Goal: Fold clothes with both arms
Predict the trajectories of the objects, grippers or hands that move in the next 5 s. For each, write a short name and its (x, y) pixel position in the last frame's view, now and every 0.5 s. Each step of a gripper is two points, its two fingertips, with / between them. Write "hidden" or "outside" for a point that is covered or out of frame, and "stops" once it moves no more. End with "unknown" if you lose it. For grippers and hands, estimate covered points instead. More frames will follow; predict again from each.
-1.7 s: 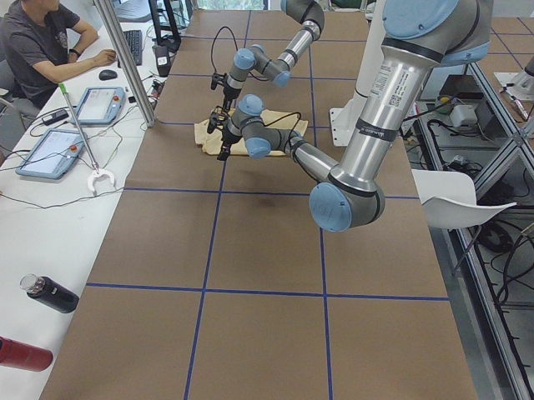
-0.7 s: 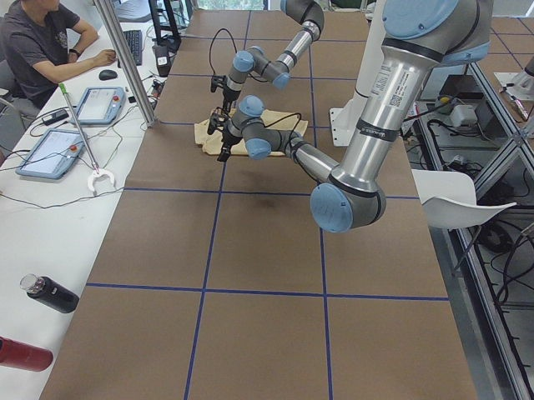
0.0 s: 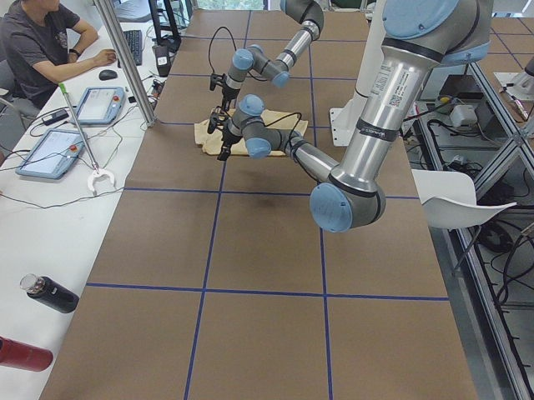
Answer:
robot's left gripper: (219, 159)/(223, 142) (220, 157)/(224, 140) (220, 156)/(224, 139) (220, 156)/(224, 139) (220, 156)/(224, 138) (223, 153)/(226, 135) (239, 147)/(240, 128) (259, 150)/(258, 131) (288, 153)/(283, 134) (295, 155)/(290, 137) (295, 156)/(290, 141)
robot's right gripper: (222, 115)/(222, 115) (222, 111)/(222, 111) (223, 109)/(223, 109) (223, 107)/(223, 107) (225, 107)/(225, 102) (241, 97)/(243, 90) (260, 99)/(264, 93) (275, 107)/(281, 101) stops

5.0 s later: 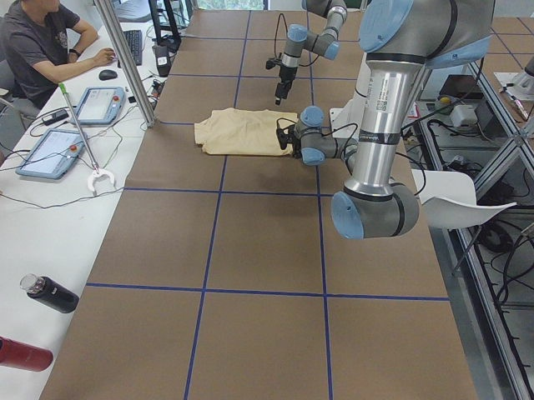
robot's left gripper: (295, 155)/(290, 141) (292, 150)/(291, 147) (291, 146)/(291, 146) (291, 144)/(291, 144) (292, 149)/(290, 141) (295, 155)/(289, 138) (295, 155)/(289, 139) (293, 154)/(288, 141) stops

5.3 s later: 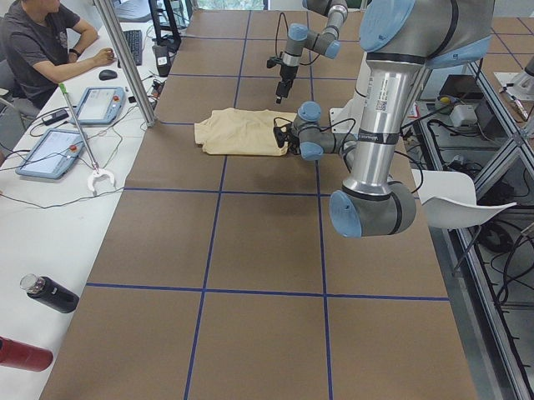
robot's right gripper: (278, 104)/(285, 98) (280, 106)/(288, 101) (285, 114)/(295, 108) (286, 123)/(297, 117) (286, 123)/(297, 117) (286, 123)/(297, 116) (287, 123)/(297, 117) (288, 123)/(296, 118) (290, 122)/(293, 120) (293, 117)/(293, 117) (297, 109)/(298, 109)

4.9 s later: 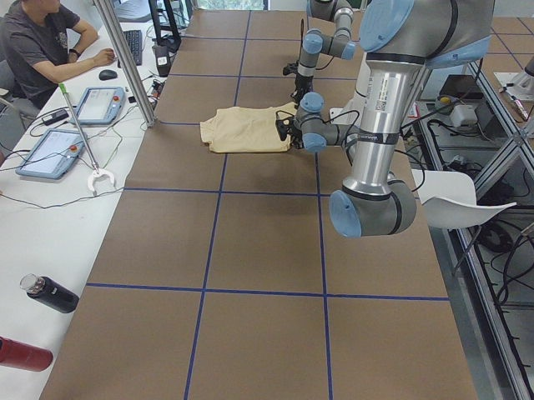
pale yellow shirt: (253, 129) (259, 130) (264, 130) (265, 130) (259, 130) (252, 131) (249, 131) (245, 132) stops
robot's left gripper: (292, 145)/(292, 145) (306, 140)/(306, 139) (316, 138)/(316, 137) (316, 132)/(315, 131) (294, 124)/(294, 123) (265, 123)/(265, 122) (243, 129)/(243, 129) (240, 133)/(240, 133) (237, 134)/(237, 134) (232, 139)/(232, 138) (229, 146)/(229, 145)
robot's right gripper: (297, 109)/(297, 109) (300, 110)/(301, 109) (306, 109)/(306, 108) (301, 106)/(301, 105) (283, 97)/(284, 97) (262, 93)/(263, 92) (238, 101)/(238, 101) (229, 104)/(229, 104) (225, 108)/(226, 107) (224, 110)/(224, 109) (223, 112)/(224, 112)

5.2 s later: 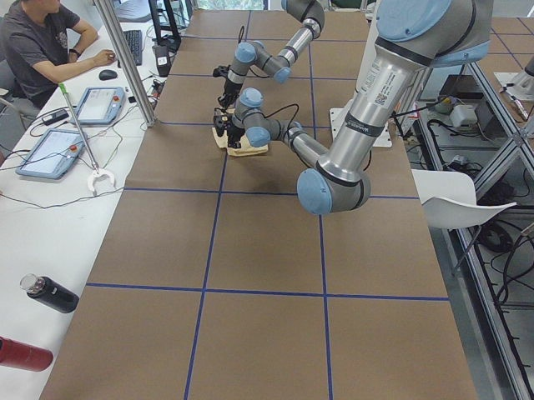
robot's left gripper: (229, 147)/(229, 146) (229, 146)/(229, 145) (231, 148)/(227, 137) (225, 150)/(221, 132) (227, 154)/(224, 135) (229, 158)/(225, 139) (228, 161)/(224, 142) (229, 161)/(225, 143) (228, 161)/(224, 142) (223, 160)/(220, 141) (219, 162)/(220, 142)
robot's right gripper: (223, 113)/(224, 113) (223, 113)/(224, 113) (219, 113)/(226, 111) (216, 111)/(226, 105) (223, 115)/(227, 106) (235, 125)/(234, 114) (232, 130)/(230, 118) (225, 128)/(224, 115) (218, 124)/(217, 111) (208, 113)/(209, 101) (203, 84)/(205, 74)

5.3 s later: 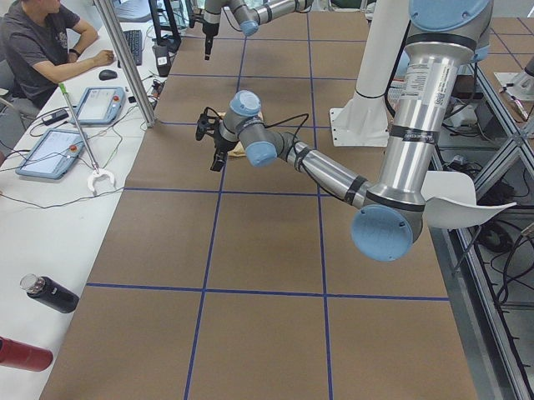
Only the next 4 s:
robot's left gripper: (212, 169)/(217, 149) (204, 171)/(210, 150) (203, 187)/(209, 165) (186, 222)/(201, 203) (190, 254)/(208, 232) (209, 288)/(223, 262) (212, 294)/(226, 268) stops
robot's right gripper: (208, 60)/(209, 51) (219, 36)/(220, 29) (229, 31)/(232, 23) (236, 18)/(238, 10) (250, 8)/(251, 1) (267, 7)/(268, 2) (271, 7)/outside stops

